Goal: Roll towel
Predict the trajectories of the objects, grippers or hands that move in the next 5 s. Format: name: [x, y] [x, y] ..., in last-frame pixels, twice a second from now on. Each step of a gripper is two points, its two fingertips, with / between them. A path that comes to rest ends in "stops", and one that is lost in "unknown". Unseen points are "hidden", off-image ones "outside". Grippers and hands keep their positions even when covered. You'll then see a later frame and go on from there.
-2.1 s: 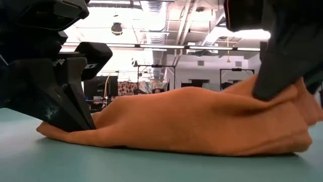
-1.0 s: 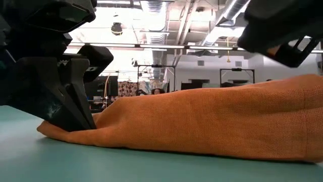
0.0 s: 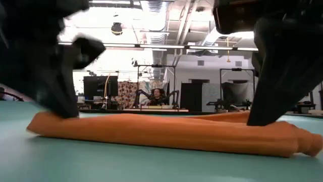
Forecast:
orange towel: [177, 133] [178, 134] [177, 133] [168, 130] [159, 126] [156, 125] [141, 122] stops
left gripper: [71, 119]/[79, 117] [111, 117]/[117, 115] [141, 115]/[147, 113] [132, 116]/[138, 115] [123, 117]/[128, 116] [115, 117]/[121, 116] [100, 97]/[105, 96] [103, 67]/[108, 64] [94, 92]/[99, 88] [93, 120]/[99, 117] [91, 123]/[98, 120]
right gripper: [255, 128]/[248, 125] [265, 130]/[257, 126] [269, 130]/[260, 127] [249, 128]/[240, 125] [229, 125]/[220, 123] [220, 124]/[211, 121] [188, 119]/[183, 117] [191, 95]/[186, 91] [215, 99]/[210, 94] [205, 98]/[201, 94] [192, 77]/[188, 73]

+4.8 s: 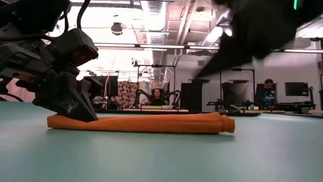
orange towel: [141, 123] [141, 123] [141, 123] [140, 124] [133, 124] [130, 123] [136, 122] [136, 115] [141, 112] [148, 111] [148, 109]
left gripper: [91, 123]/[98, 120] [91, 123]/[98, 120] [90, 123]/[97, 120] [89, 123]/[96, 121] [78, 104]/[85, 101] [83, 110]/[89, 107] [75, 121]/[82, 118] [62, 121]/[69, 119] [63, 107]/[70, 104] [74, 101]/[80, 98] [83, 115]/[88, 112]
right gripper: [197, 78]/[193, 76] [185, 74]/[180, 69] [179, 135]/[176, 118] [182, 134]/[183, 120] [185, 132]/[188, 124] [184, 132]/[187, 125] [192, 128]/[194, 120] [193, 109]/[196, 103] [194, 101]/[198, 95] [194, 101]/[198, 95] [192, 96]/[197, 92]

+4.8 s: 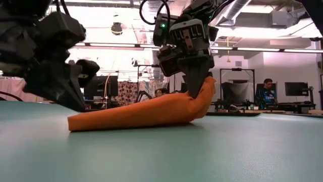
orange towel: [148, 110] [148, 107] [148, 105] [146, 106] [142, 107] [138, 109] [133, 111] [133, 114] [134, 116] [136, 117] [138, 116]
left gripper: [81, 112]/[86, 109] [85, 120]/[91, 117] [89, 126]/[94, 123] [89, 126]/[94, 123] [88, 109]/[93, 106] [87, 87]/[92, 84] [86, 65]/[91, 62] [89, 84]/[94, 81] [93, 115]/[98, 111] [92, 118]/[97, 116] [92, 118]/[97, 116]
right gripper: [193, 98]/[197, 93] [191, 94]/[196, 89] [189, 90]/[194, 86] [182, 90]/[188, 86] [179, 97]/[185, 93] [177, 106]/[183, 102] [175, 114]/[181, 110] [174, 116]/[180, 112] [174, 116]/[180, 112] [173, 115]/[179, 111] [166, 96]/[166, 93]

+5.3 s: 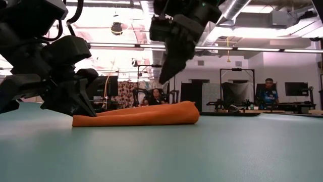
left gripper: [92, 118]/[97, 116] [92, 118]/[97, 116] [88, 116]/[93, 114] [97, 104]/[102, 101] [98, 110]/[103, 108] [97, 116]/[102, 114] [97, 118]/[102, 116] stops
right gripper: [162, 84]/[159, 81] [177, 106]/[173, 104] [181, 116]/[176, 114] [182, 115]/[177, 113] [180, 112]/[176, 110] [173, 103]/[168, 100] [180, 109]/[174, 103] [184, 113]/[178, 105] [179, 113]/[175, 103] [182, 125]/[180, 115] [183, 125]/[184, 117]

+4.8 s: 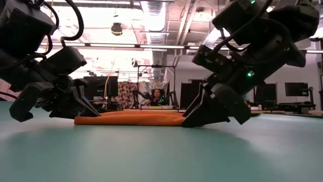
orange towel: [140, 118] [139, 118] [138, 118] [146, 116] [156, 114] [166, 111] [169, 110] [169, 108] [174, 108] [180, 106] [177, 108]
left gripper: [96, 118]/[101, 116] [93, 119]/[98, 117] [97, 113]/[102, 111] [102, 107]/[107, 104] [107, 100]/[112, 97] [112, 93]/[117, 90] [116, 96]/[121, 93] [121, 102]/[126, 99] [122, 117]/[127, 115] [125, 122]/[130, 119] [125, 122]/[130, 120]
right gripper: [182, 125]/[182, 116] [184, 124]/[188, 118] [184, 124]/[187, 118] [191, 118]/[195, 112] [200, 110]/[204, 105] [209, 102]/[213, 98] [211, 98]/[215, 94] [211, 95]/[216, 91] [215, 94]/[220, 90] [218, 92]/[222, 87] [211, 97]/[216, 93]

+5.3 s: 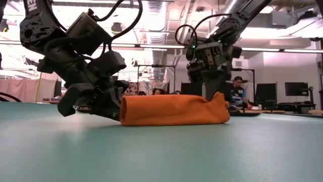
orange towel: [175, 109] [171, 108] [166, 108] [152, 108] [145, 111] [147, 111] [150, 109] [151, 108] [141, 108] [134, 108] [131, 107]
left gripper: [125, 122]/[130, 120] [124, 124]/[129, 121] [122, 124]/[127, 121] [107, 117]/[114, 114] [103, 111]/[109, 109] [112, 116]/[118, 113] [114, 116]/[120, 113] [114, 116]/[120, 114] [111, 117]/[118, 115] [108, 110]/[115, 108] [96, 73]/[102, 70]
right gripper: [207, 101]/[213, 97] [201, 101]/[207, 96] [193, 101]/[199, 97] [191, 112]/[196, 107] [182, 104]/[187, 100] [179, 97]/[185, 93] [182, 93]/[188, 89] [183, 92]/[189, 88] [177, 102]/[183, 98] [167, 105]/[173, 101] [168, 111]/[174, 107]

